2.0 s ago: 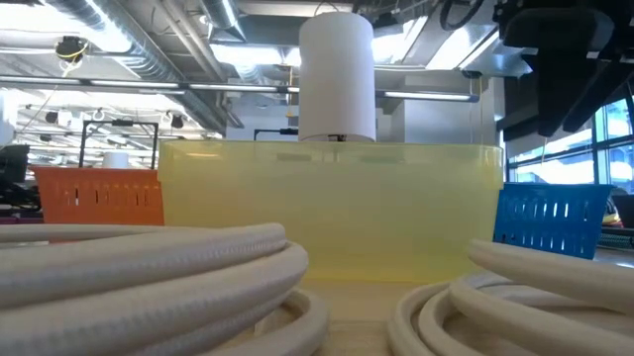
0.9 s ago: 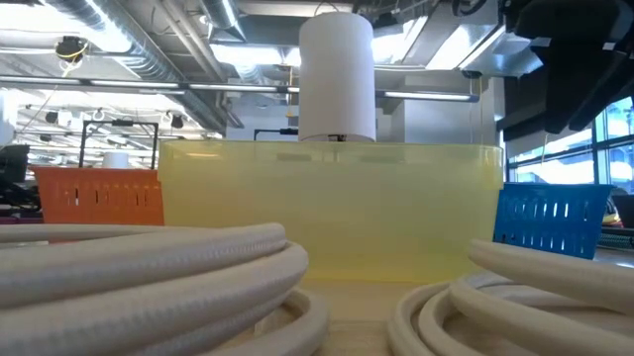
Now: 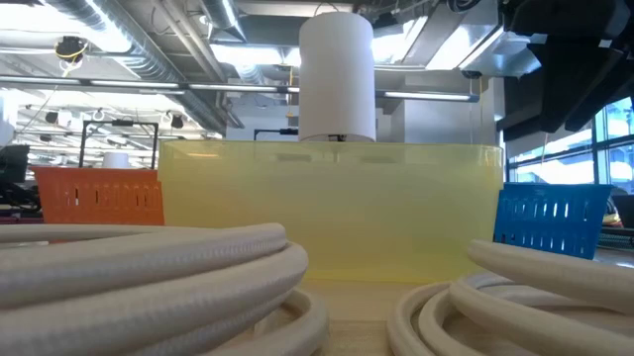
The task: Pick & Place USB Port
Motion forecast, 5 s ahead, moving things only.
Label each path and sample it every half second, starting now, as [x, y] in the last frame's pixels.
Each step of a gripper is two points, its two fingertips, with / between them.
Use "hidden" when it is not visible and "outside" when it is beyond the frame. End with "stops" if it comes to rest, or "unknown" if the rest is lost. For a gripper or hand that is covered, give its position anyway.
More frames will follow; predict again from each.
purple USB cable: hidden hidden [75, 10] [223, 9] [317, 5] [332, 2] [331, 4] [391, 31] [476, 86] [466, 119] hidden
robot's right gripper: [546, 131]/[570, 130] [548, 129]/[571, 129] [448, 43]/[458, 79] outside outside outside outside outside [463, 58]/[465, 60] [464, 162]/[466, 163] [463, 211]/[466, 212]

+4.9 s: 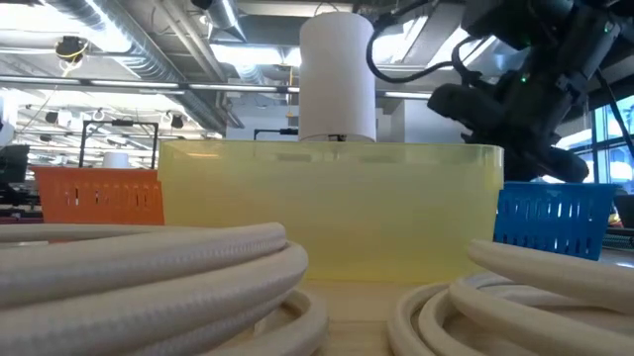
robot's left gripper: outside outside [260, 14]/outside [260, 11]/outside [260, 10]/outside [248, 31]/[252, 9] outside outside outside outside outside
robot's right gripper: [464, 211]/[466, 212] [447, 183]/[468, 191] [535, 126]/[557, 125] outside outside outside outside outside outside outside outside

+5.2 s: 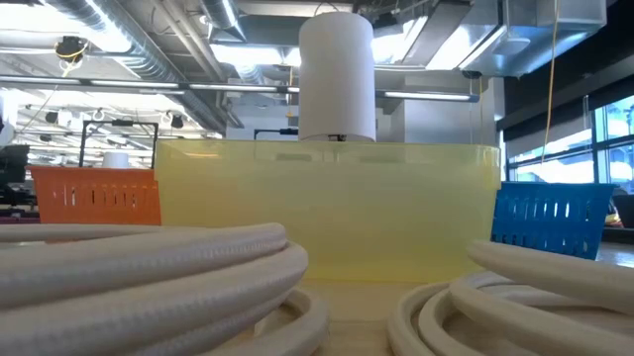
robot's left gripper: outside [214, 52]/[215, 50] [191, 134]/[193, 133] [183, 164]/[185, 163] [188, 196]/[189, 196] [183, 199]/[196, 193] [189, 131]/[207, 111] [98, 45]/outside [70, 141]/[45, 138] [133, 156]/[112, 160] [134, 190]/[115, 193]
robot's right gripper: outside [509, 54]/[528, 62] [515, 55]/[531, 63] [515, 55]/[530, 63] [517, 55]/[533, 64] [516, 55]/[532, 64] [521, 62]/[537, 70] [552, 106]/[566, 112] [534, 98]/[548, 106] [527, 93]/[541, 103] [529, 93]/[543, 104]

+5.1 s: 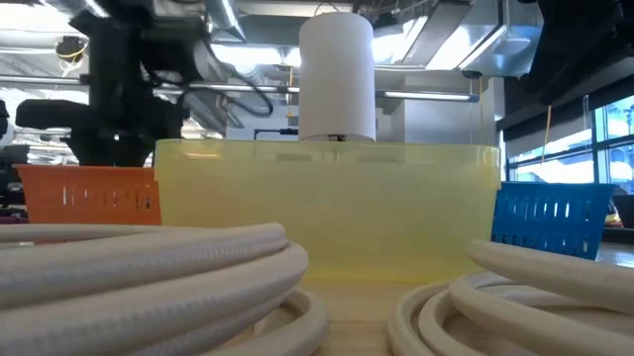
white coiled USB cable: hidden hidden hidden [217, 61] [242, 75] [283, 99] [325, 123] [332, 180] [332, 216] [332, 223] [332, 223]
robot's left gripper: [129, 197]/[110, 199] [142, 232]/[127, 232] [119, 220]/[119, 220] [165, 111]/[164, 111] [213, 64]/[212, 63] [274, 100]/[272, 99] [270, 156]/[268, 155] [268, 216]/[266, 216] [267, 253]/[242, 252] [243, 201]/[197, 192] [273, 1]/outside

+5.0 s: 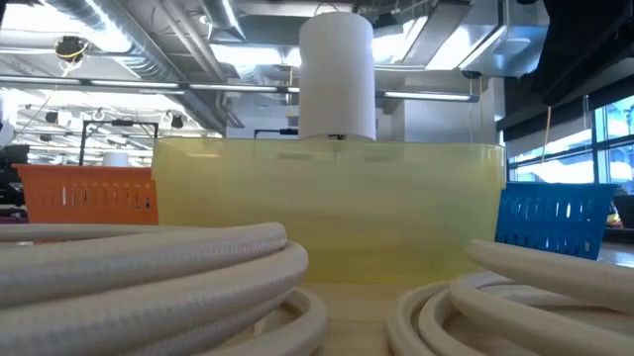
pink USB cable: hidden hidden hidden hidden hidden hidden [544, 67] [502, 110] [493, 128] [475, 149] hidden
robot's left gripper: [273, 1]/outside outside outside outside outside outside outside outside outside stops
robot's right gripper: [535, 93]/[547, 105] [599, 90]/[612, 109] outside outside outside outside [521, 75]/[523, 76] [462, 124]/[464, 123] [483, 103]/[485, 105] [453, 144]/[454, 146] [474, 199]/[477, 200]

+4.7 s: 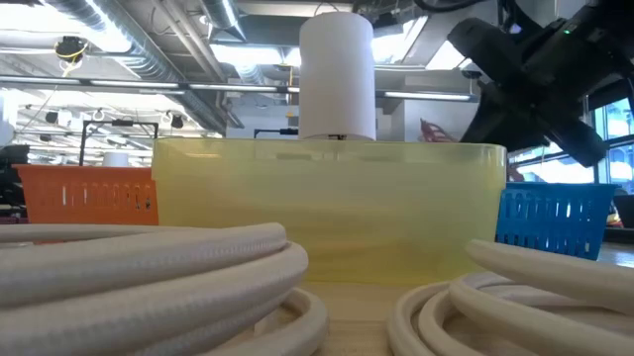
blue plastic basket: [538, 222] [538, 216] [558, 222] stops
robot's right gripper: [455, 159]/[457, 161] [477, 209]/[479, 211] [479, 172]/[500, 187] [609, 105]/[632, 122] outside outside outside outside outside outside outside

